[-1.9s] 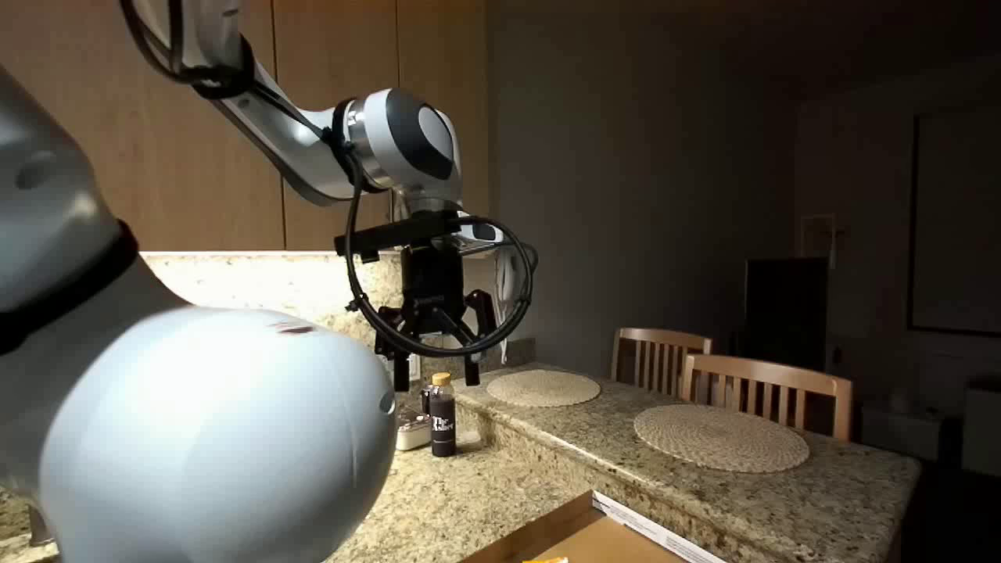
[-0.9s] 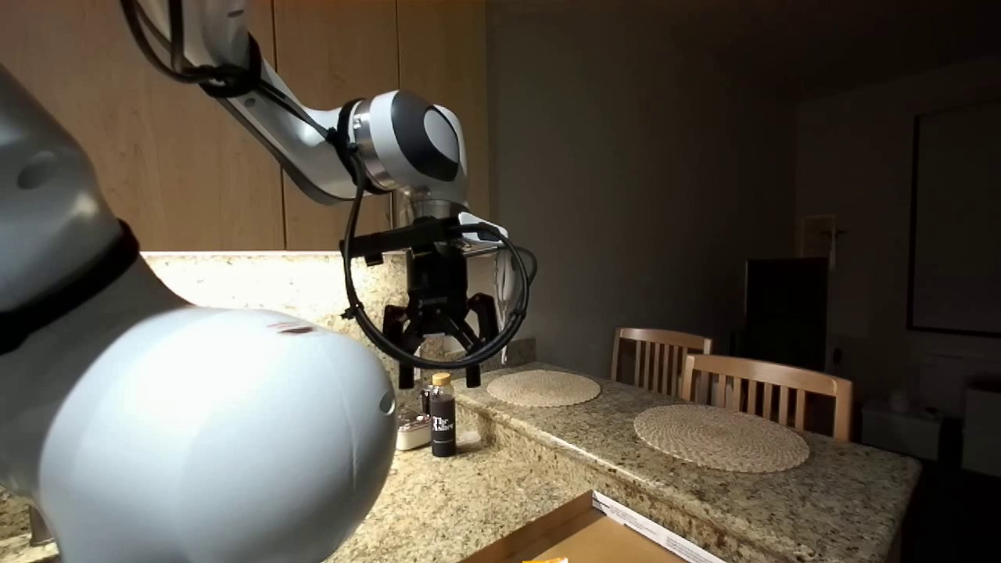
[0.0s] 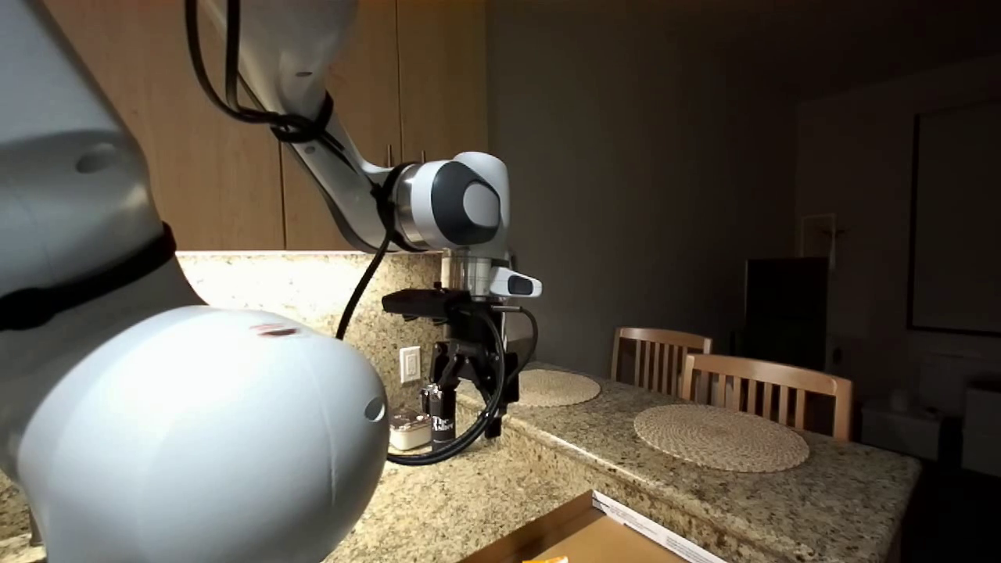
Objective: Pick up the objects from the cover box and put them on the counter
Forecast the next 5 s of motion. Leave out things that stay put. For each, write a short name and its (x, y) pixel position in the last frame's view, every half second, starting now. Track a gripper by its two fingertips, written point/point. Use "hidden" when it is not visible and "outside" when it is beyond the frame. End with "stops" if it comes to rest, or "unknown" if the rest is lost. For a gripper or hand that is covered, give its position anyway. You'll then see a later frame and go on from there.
gripper: (491, 436)/(450, 420) (510, 446)/(476, 421) (533, 496)/(508, 462) (526, 518)/(506, 481) (530, 515)/(515, 479) (546, 548)/(540, 514) (533, 558)/(532, 530) outside/(559, 545) outside outside outside/(546, 561)

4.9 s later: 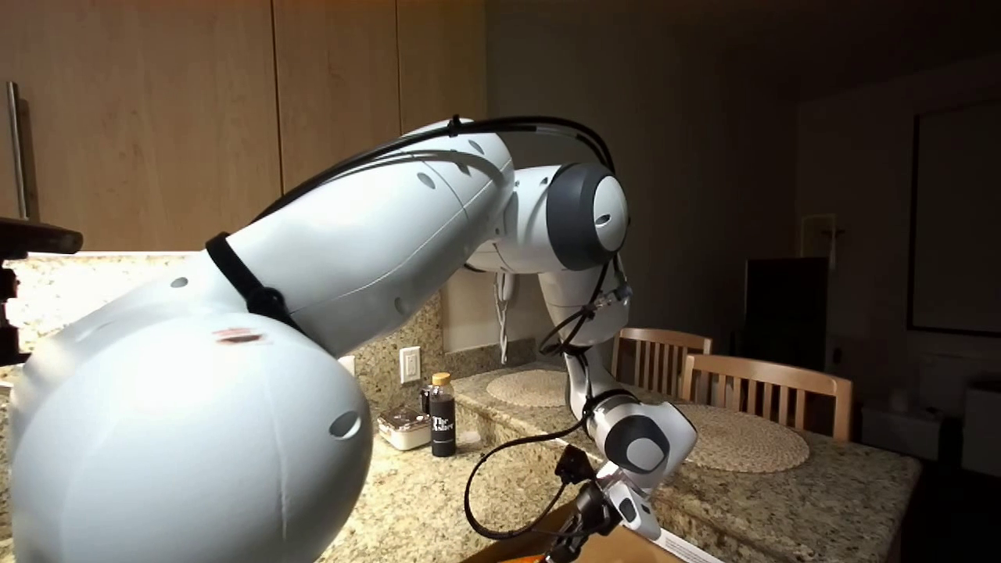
orange snack bag: (544, 561) (565, 532) (583, 532) (601, 533) (602, 536) (604, 530) (602, 530) (599, 528) (591, 520) (579, 487) (610, 440)
gripper: outside (571, 518)/(571, 515) (589, 446)/(589, 443) (567, 452)/(567, 450) (580, 528)/(582, 510) (617, 543)/(618, 506) (609, 548)/(609, 518) (610, 543)/(610, 533) (602, 534)/(602, 533) (583, 495)/(583, 494) (621, 446)/(621, 445)

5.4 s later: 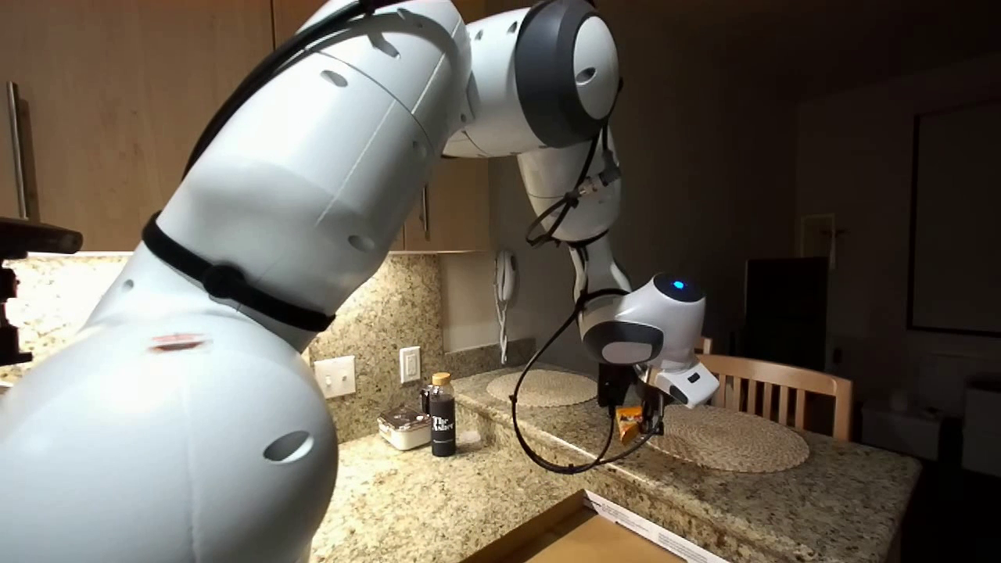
orange snack bag: (633, 422) (648, 442) (663, 463) (669, 471) (669, 471) (669, 471) (669, 471) (669, 471) hidden hidden hidden
gripper: (645, 432)/(645, 431) (676, 425)/(677, 420) (663, 445)/(665, 422) (646, 448)/(649, 410) (599, 517)/(606, 474) outside/(556, 539) outside/(573, 551) outside outside outside outside

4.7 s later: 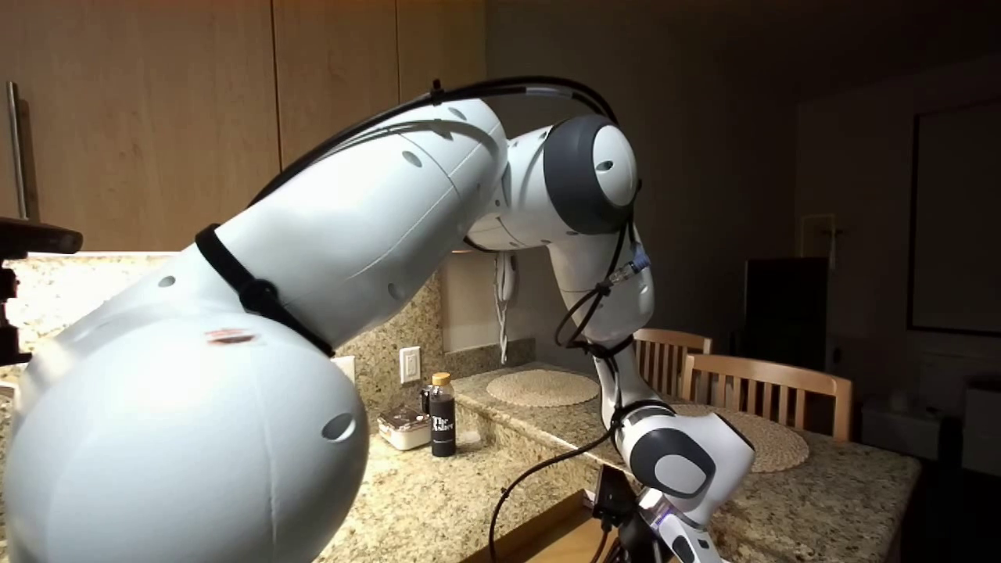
orange snack bag: hidden hidden (585, 507) (598, 420) (622, 389) (636, 432) (638, 452) stops
gripper: outside outside (565, 504)/(564, 501) (573, 414)/(573, 413) (610, 394)/(609, 393) (623, 407)/(620, 398) (618, 408)/(612, 388) (590, 436)/(581, 418) (580, 479)/(554, 460) (589, 507)/(544, 494) (597, 509)/(548, 498)

